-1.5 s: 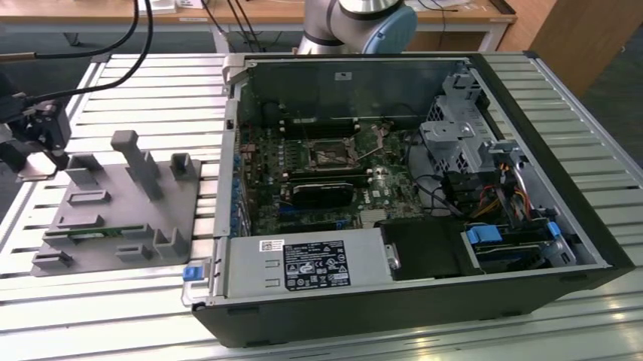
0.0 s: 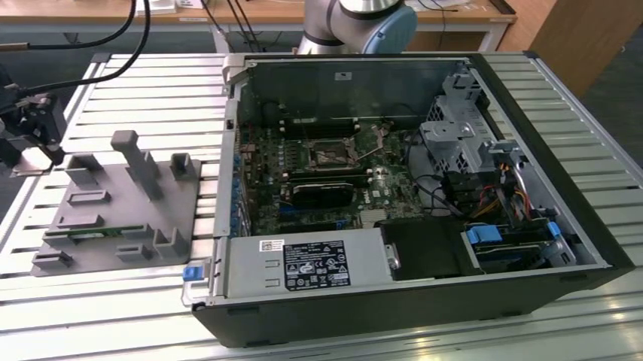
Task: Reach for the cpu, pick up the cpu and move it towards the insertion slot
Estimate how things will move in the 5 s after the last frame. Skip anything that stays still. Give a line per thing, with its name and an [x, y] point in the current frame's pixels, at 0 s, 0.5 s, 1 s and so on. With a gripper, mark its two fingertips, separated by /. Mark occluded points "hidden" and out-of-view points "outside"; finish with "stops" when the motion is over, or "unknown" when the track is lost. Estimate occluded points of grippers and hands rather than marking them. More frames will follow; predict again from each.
silver square CPU: [34, 160] [32, 159] [31, 158] [29, 157] [28, 156] [27, 155] [26, 154] [25, 153] stops
black two-finger gripper: [13, 163]/[57, 159] [11, 162]/[56, 158] [9, 161]/[55, 157] [8, 159]/[54, 156] [7, 158]/[53, 155] [6, 157]/[52, 154] [5, 156]/[51, 153] stops

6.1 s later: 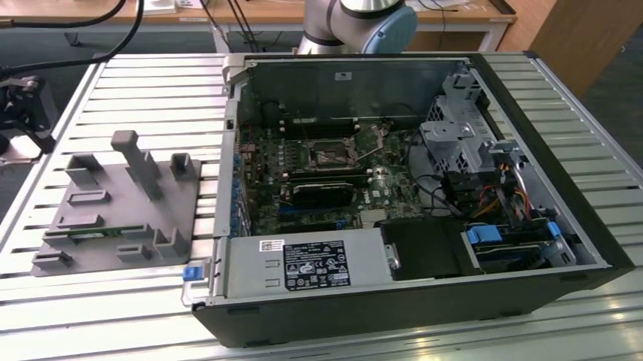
silver square CPU: [19, 148] [18, 147] [17, 146] [15, 144] [11, 141] [9, 139] [8, 137] [6, 134] [4, 132] stops
black two-finger gripper: [0, 151]/[46, 148] [0, 150]/[45, 147] [0, 149]/[45, 146] [0, 147]/[42, 144] [0, 143]/[38, 140] [0, 141]/[37, 138] [0, 139]/[35, 136] [0, 137]/[33, 133] [0, 135]/[31, 131] stops

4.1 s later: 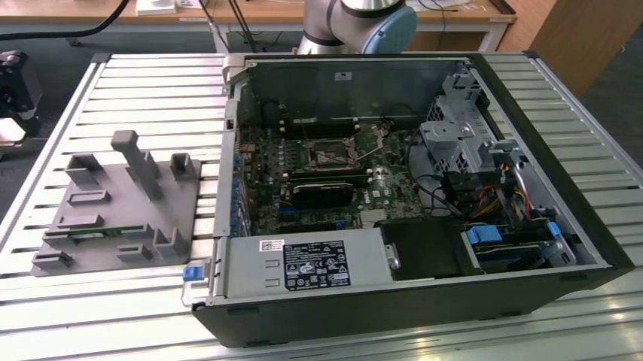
silver square CPU: [4, 131] [2, 130] [1, 128] [1, 127] [0, 125] [0, 124] [2, 122] [4, 120] [2, 112] [1, 105] [4, 100]
black two-finger gripper: [0, 134]/[31, 130] [0, 133]/[29, 129] [0, 131]/[28, 127] [0, 130]/[26, 126] [0, 128]/[25, 124] [0, 127]/[23, 123] [0, 125]/[27, 121] [0, 123]/[31, 119] [0, 115]/[28, 111] [0, 108]/[25, 103] [0, 103]/[28, 98]

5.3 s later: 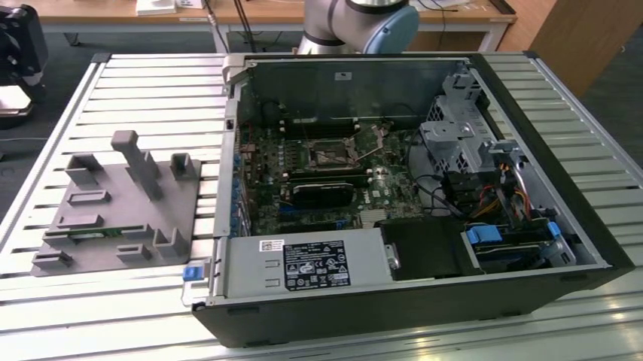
silver square CPU: [11, 100] [25, 100] [32, 99] [35, 99] [41, 97] [48, 95] [54, 93] [70, 93] [88, 92] [111, 91] [123, 91]
black two-finger gripper: [0, 103]/[36, 98] [4, 103]/[51, 98] [9, 102]/[60, 97] [12, 101]/[63, 97] [18, 99]/[70, 96] [25, 98]/[77, 94] [31, 96]/[83, 92] [47, 95]/[98, 92] [66, 94]/[115, 92] [88, 93]/[138, 92] [101, 93]/[150, 91]

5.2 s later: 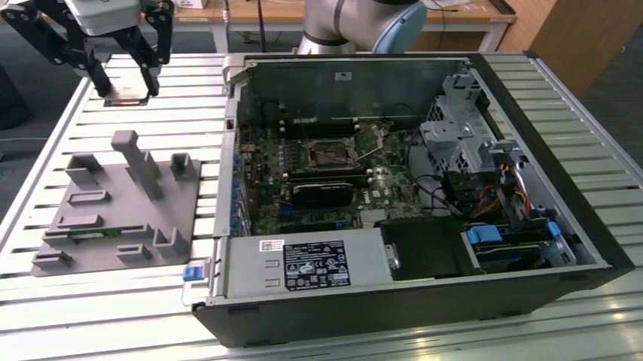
silver square CPU: [128, 90] [138, 90] [148, 90] [158, 90] [168, 89] [174, 89] [185, 88] [199, 87] [213, 85] [227, 81] [242, 79]
black two-finger gripper: [106, 92]/[154, 91] [116, 92]/[163, 91] [126, 92]/[173, 91] [136, 92]/[183, 91] [146, 91]/[192, 90] [152, 91]/[198, 90] [163, 90]/[209, 89] [177, 89]/[222, 88] [192, 87]/[236, 86] [206, 83]/[250, 82] [220, 81]/[264, 79]

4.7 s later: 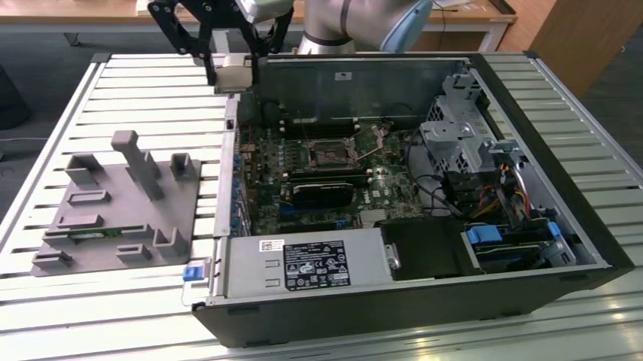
silver square CPU: [233, 79] [247, 78] [261, 77] [275, 76] [289, 75] [298, 70] [307, 66] [313, 63] [320, 60] [326, 57] [332, 56]
black two-finger gripper: [212, 81]/[255, 80] [226, 80]/[269, 79] [240, 79]/[283, 78] [254, 78]/[297, 76] [268, 77]/[311, 75] [278, 73]/[320, 71] [287, 69]/[328, 68] [294, 66]/[334, 65] [301, 63]/[340, 62] [307, 60]/[346, 59] [313, 59]/[352, 58]

